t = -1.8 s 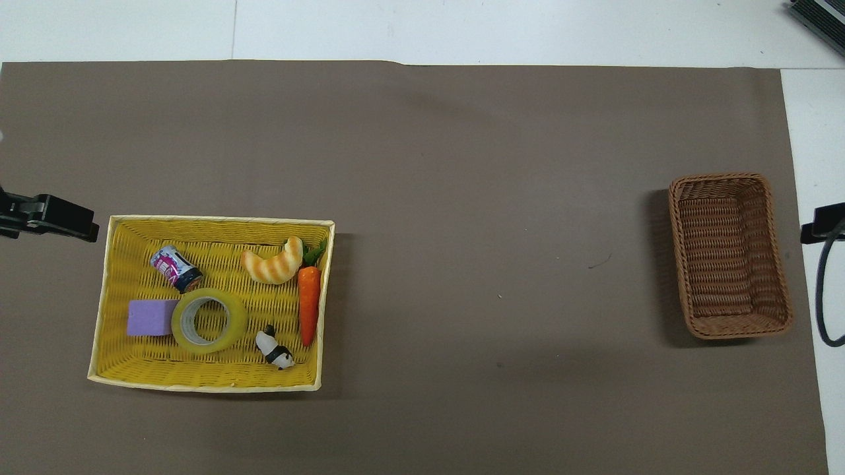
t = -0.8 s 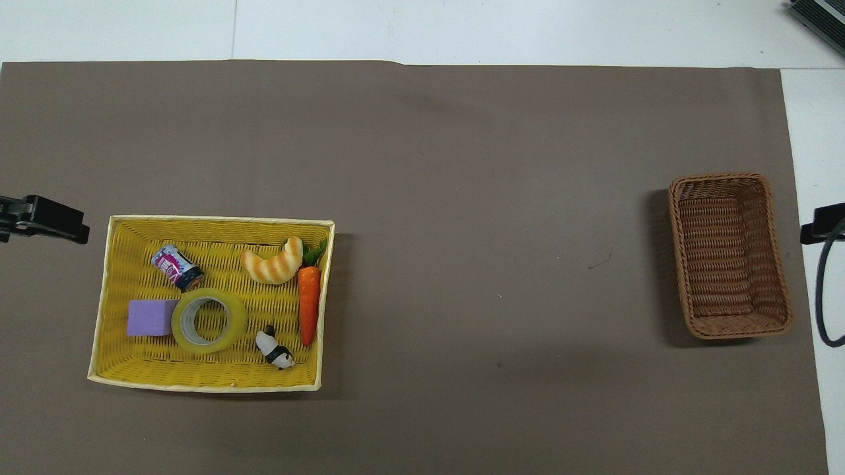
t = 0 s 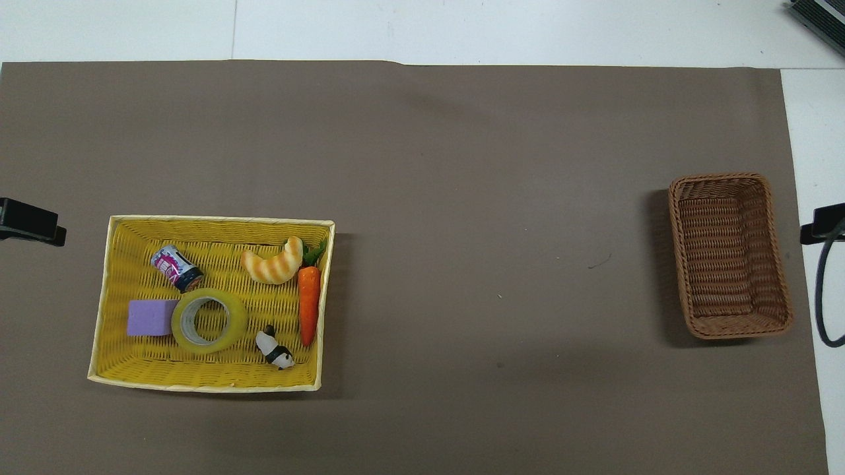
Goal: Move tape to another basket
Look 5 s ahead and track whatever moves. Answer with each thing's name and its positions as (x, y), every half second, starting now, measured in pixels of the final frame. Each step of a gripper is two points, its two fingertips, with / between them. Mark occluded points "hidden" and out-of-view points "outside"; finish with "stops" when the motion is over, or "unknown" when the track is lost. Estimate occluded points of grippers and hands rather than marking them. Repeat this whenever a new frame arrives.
yellow tape roll: (210, 321) (210, 321) (210, 321) (210, 321) (210, 321) (210, 321) (210, 321) (206, 320) (197, 300) (177, 263) (153, 242)
robot's left gripper: (55, 236)/outside (55, 237)/outside (83, 248)/(8, 261) (110, 269)/(41, 284) (138, 278)/(76, 299) (166, 299)/(114, 329) (195, 322)/(154, 349) (193, 336)/(182, 344) (184, 315)/(173, 323) (159, 273)/(145, 280) (136, 243)/(120, 246)

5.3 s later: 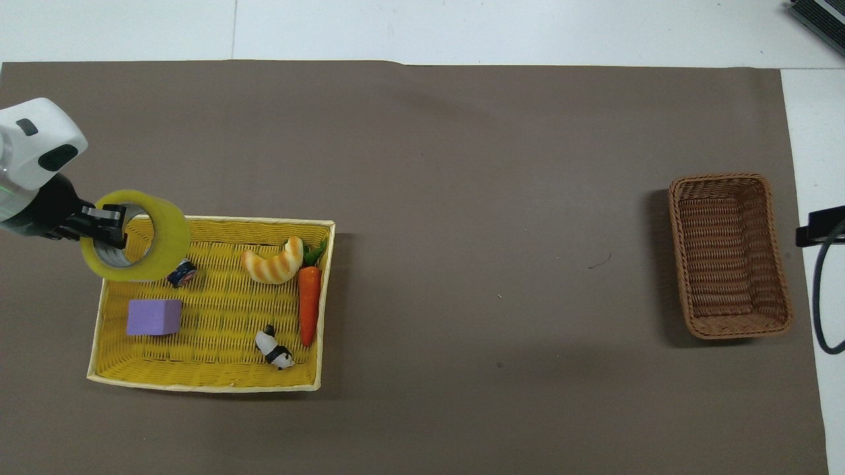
yellow tape roll: (136, 236) (165, 244) (280, 252) (390, 243) (456, 222) (497, 212) (525, 207) (558, 196) (645, 192) (714, 210) (767, 237)
robot's left gripper: (118, 240)/(101, 239) (151, 241)/(135, 238) (262, 259)/(245, 258) (377, 244)/(362, 246) (441, 227)/(426, 232) (484, 225)/(469, 232) (502, 220)/(487, 227) (514, 191)/(470, 217) (441, 162)/(387, 203) (310, 157)/(252, 182) (195, 168)/(131, 173)
robot's right gripper: outside/(805, 237) (823, 239)/(753, 226) (658, 195)/(605, 179) (551, 190)/(504, 165) (534, 201)/(489, 183) (538, 199)/(493, 188) (536, 193)/(514, 188) (549, 188)/(539, 185) (611, 184)/(611, 184) (729, 205)/(729, 205) (760, 240)/(760, 240)

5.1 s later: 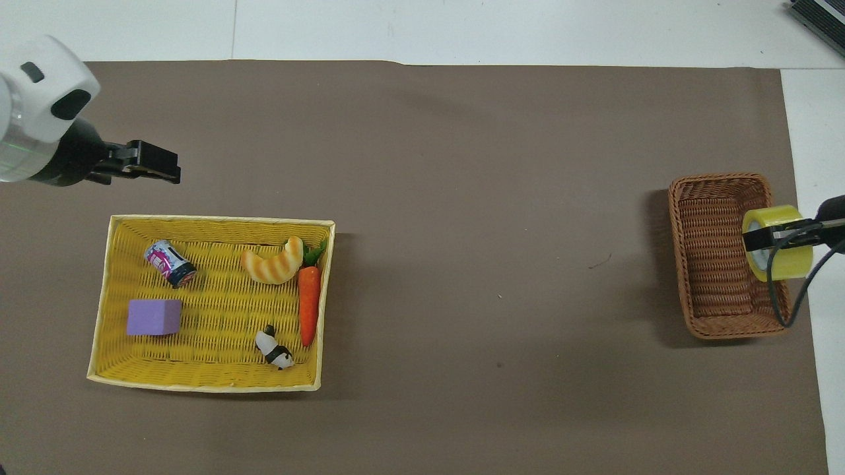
yellow tape roll: (778, 243) (766, 233) (744, 232) (724, 239) (711, 245) stops
robot's left gripper: (172, 174)/(107, 175) (119, 203)/(50, 198) (104, 204)/(33, 201) (76, 218)/outside stops
robot's right gripper: (763, 243)/(763, 243) (756, 232)/(756, 232) (743, 237)/(742, 237) (748, 233)/(718, 243) (748, 223)/(698, 234) (764, 204)/(705, 205) (785, 222)/(717, 209) outside/(781, 244) (839, 275)/(761, 253) outside/(766, 249) (836, 263)/(757, 249)

